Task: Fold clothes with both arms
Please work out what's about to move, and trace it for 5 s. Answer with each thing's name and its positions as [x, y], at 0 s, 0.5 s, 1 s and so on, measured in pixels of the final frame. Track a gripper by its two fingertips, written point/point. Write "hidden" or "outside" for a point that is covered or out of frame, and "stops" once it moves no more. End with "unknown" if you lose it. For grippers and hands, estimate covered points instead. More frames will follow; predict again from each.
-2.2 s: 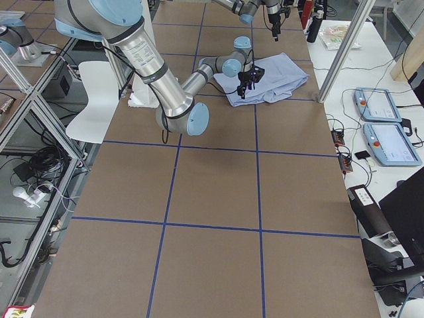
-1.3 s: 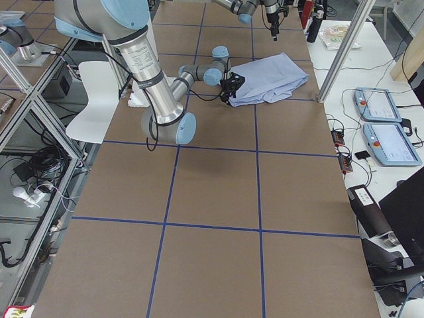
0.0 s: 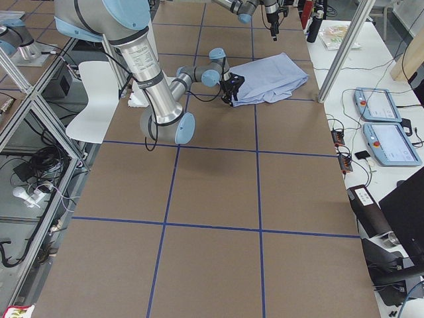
light blue shirt: [263, 79] [263, 79] [263, 79] [261, 80] [256, 83] [251, 85] stops
robot's left gripper: [278, 35]/[275, 42] [278, 35]/[275, 42] [277, 35]/[275, 41] [276, 35]/[274, 41] [260, 40]/[258, 43] [219, 53]/[219, 55] [196, 68]/[200, 69] [193, 75]/[197, 76] [195, 77]/[199, 78] stops
robot's right gripper: [236, 101]/[232, 106] [235, 102]/[232, 106] [234, 103]/[233, 104] [231, 101]/[231, 101] [215, 98]/[215, 98] [208, 96]/[207, 96] stops

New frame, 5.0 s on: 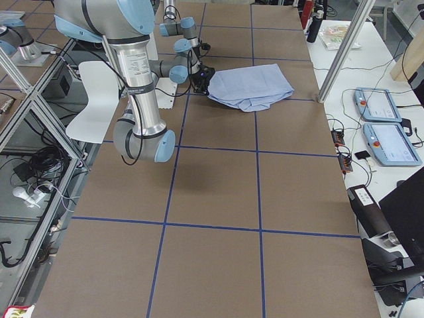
light blue shirt: [250, 86] [250, 86] [244, 88] [233, 90] [223, 93] [224, 94] [228, 95] [234, 94] [239, 93] [243, 92] [244, 91]
robot's left gripper: [198, 78]/[201, 79] [198, 78]/[201, 79] [198, 79]/[199, 79] [195, 74]/[195, 74] [188, 61]/[188, 61] [197, 52]/[197, 52] [223, 55]/[223, 55] [243, 64]/[243, 64] [255, 69]/[255, 69] [260, 69]/[260, 69] [264, 66]/[265, 67]
robot's right gripper: [208, 95]/[208, 95] [208, 95]/[208, 95] [208, 95]/[208, 95] [203, 98]/[203, 98] [185, 88]/[184, 88] [194, 85]/[194, 85] [223, 86]/[223, 86] [245, 94]/[244, 94] [255, 101]/[255, 101] [259, 102]/[259, 102] [263, 99]/[261, 104]

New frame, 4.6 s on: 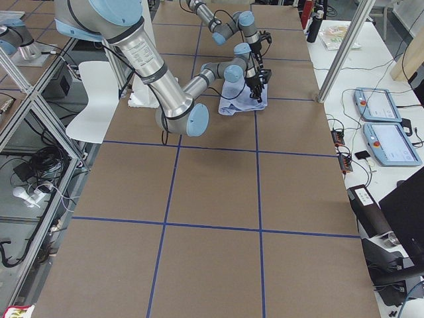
robot's left gripper: [262, 69]/[262, 69] [265, 62]/[266, 65] [266, 39]/[264, 45] [265, 12]/[259, 18] outside/[246, 2] outside/[235, 3] stops
robot's right gripper: [260, 102]/[260, 102] [264, 99]/[263, 104] [274, 101]/[273, 113] [275, 130]/[281, 144] [255, 167]/[262, 187] [228, 195]/[231, 217] [221, 200]/[222, 224] stops

